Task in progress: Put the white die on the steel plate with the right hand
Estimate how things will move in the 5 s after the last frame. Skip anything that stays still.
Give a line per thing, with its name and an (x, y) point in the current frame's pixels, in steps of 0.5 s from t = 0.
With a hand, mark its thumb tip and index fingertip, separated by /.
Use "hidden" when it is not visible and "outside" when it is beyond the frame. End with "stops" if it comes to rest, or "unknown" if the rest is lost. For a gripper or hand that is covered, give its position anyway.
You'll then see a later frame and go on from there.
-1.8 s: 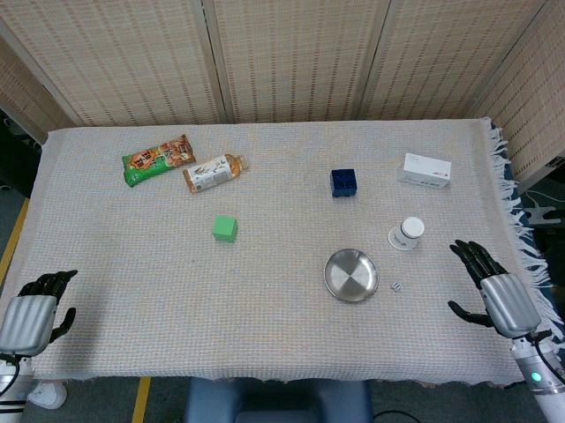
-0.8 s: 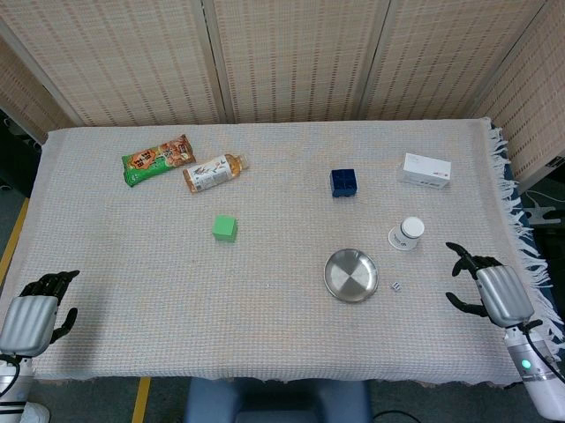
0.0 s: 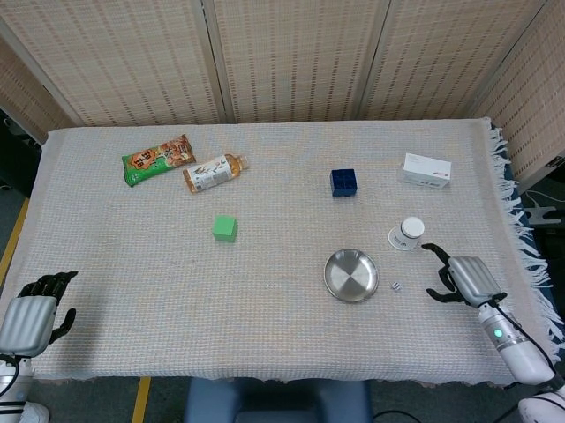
white die: (396, 286) (396, 286) (396, 286) (396, 286) (396, 286) (396, 286) (396, 287) (390, 288) (370, 278) (363, 271) (358, 270)
right robot hand: (427, 290)/(422, 246) (418, 294)/(413, 272) (415, 296)/(414, 284) (413, 294)/(414, 287) (408, 292)/(405, 283) (402, 292)/(397, 281) (398, 291)/(396, 282) (392, 292)/(391, 283) (372, 282)/(369, 272) (364, 275)/(364, 266) (363, 279)/(356, 264)

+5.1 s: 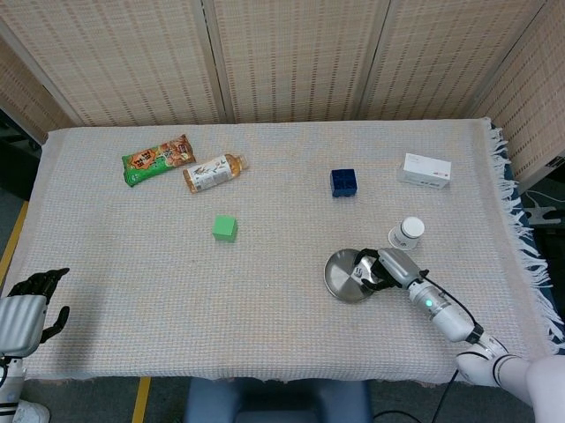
white paper cup: (406, 234) (406, 234) (406, 234) (406, 234) (406, 234) (406, 234) (394, 233) (370, 250) (360, 262) (356, 266) (351, 279)
right robot hand: (363, 280)/(355, 264) (370, 278)/(360, 253) (410, 249)/(404, 224) (415, 243)/(409, 207) (411, 245)/(405, 205) (408, 243)/(402, 215) (395, 242)/(392, 218) (373, 259)/(369, 235) (363, 269)/(358, 246) (357, 276)/(352, 254) (351, 292)/(344, 269)

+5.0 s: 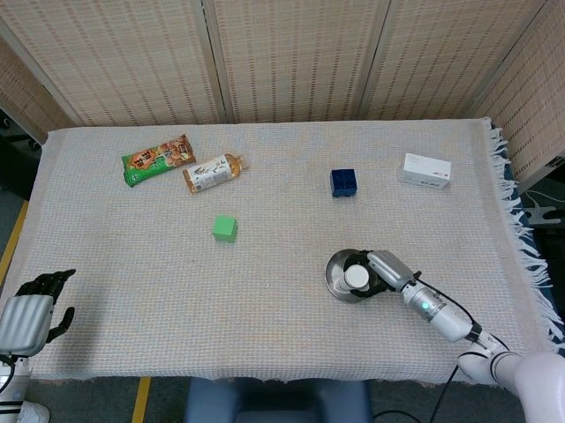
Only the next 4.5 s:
white paper cup: (351, 279) (355, 274) (358, 266) (355, 271) (358, 266) (357, 268) (378, 255) (406, 249) (417, 253) (411, 252)
right robot hand: (351, 292)/(344, 269) (353, 285)/(347, 262) (356, 276)/(350, 255) (354, 282)/(348, 260) (356, 278)/(350, 256) (355, 279)/(349, 257) (374, 267)/(370, 244) (401, 260)/(399, 237) (413, 264)/(410, 237) (411, 268)/(405, 224)

